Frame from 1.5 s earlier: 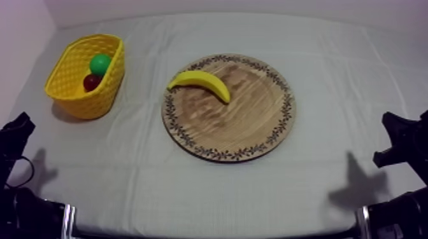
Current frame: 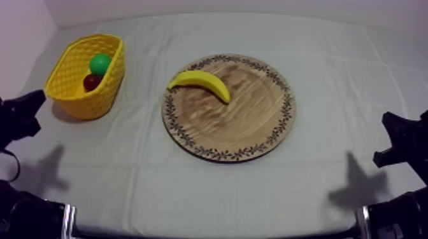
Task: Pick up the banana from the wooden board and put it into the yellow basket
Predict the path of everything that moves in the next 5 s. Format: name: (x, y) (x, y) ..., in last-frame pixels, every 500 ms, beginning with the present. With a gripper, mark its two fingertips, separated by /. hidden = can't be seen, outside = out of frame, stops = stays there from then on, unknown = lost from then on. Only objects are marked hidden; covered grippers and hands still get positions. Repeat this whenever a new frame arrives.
robot's left gripper: (46, 98)/(46, 98) (62, 47)/(62, 47) (145, 22)/(146, 22) (189, 55)/(189, 55) (196, 46)/(197, 46) (182, 51)/(200, 38) (178, 61)/(214, 33) (184, 88)/(217, 66) (183, 92)/(213, 73) (186, 94)/(214, 78) (192, 91)/(204, 85)

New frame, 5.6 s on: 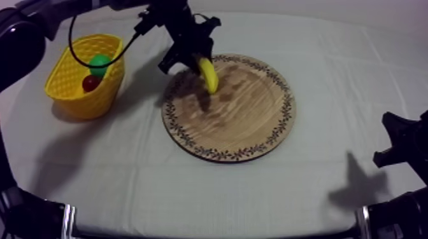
yellow banana: (203, 67) (195, 44) (155, 36) (96, 42) (68, 55) (79, 69) (87, 81) stops
dark red ball: (91, 84) (91, 85) (91, 85) (91, 85) (89, 85) (83, 86) (78, 87) stops
robot's left gripper: (191, 71)/(204, 63) (191, 43)/(206, 33) (144, 40)/(159, 31) (88, 45)/(102, 39) (57, 49)/(70, 46) (71, 73)/(85, 70) (70, 72)/(103, 68) (55, 63)/(92, 57) (42, 70)/(67, 67) (35, 88)/(45, 86) (39, 114)/(39, 114)

